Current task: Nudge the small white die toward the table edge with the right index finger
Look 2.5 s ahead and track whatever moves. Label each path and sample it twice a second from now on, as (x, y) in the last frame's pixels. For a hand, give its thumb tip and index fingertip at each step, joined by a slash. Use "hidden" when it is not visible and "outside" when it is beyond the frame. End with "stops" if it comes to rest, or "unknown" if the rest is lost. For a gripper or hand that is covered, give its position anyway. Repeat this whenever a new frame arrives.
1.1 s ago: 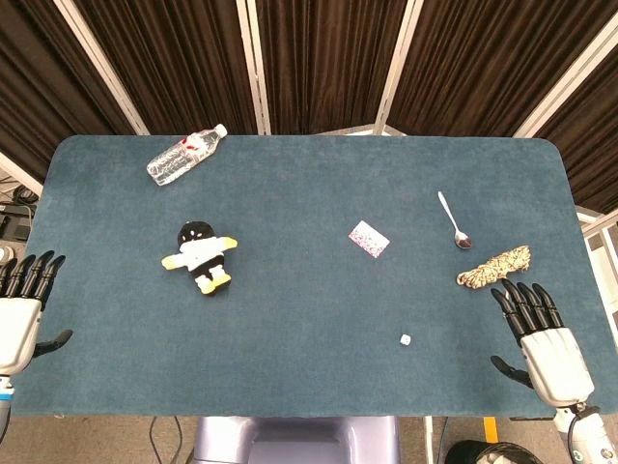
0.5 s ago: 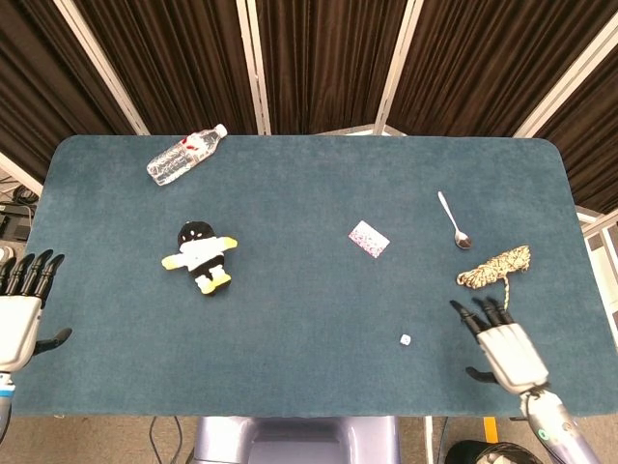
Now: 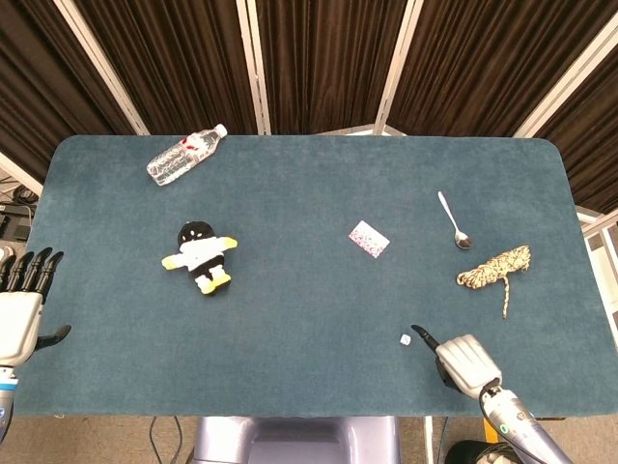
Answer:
right robot hand: (437, 360)/(412, 327) (433, 368)/(407, 338) (430, 369)/(403, 340) (429, 373)/(402, 344) (429, 384)/(401, 357) (433, 372)/(409, 336)

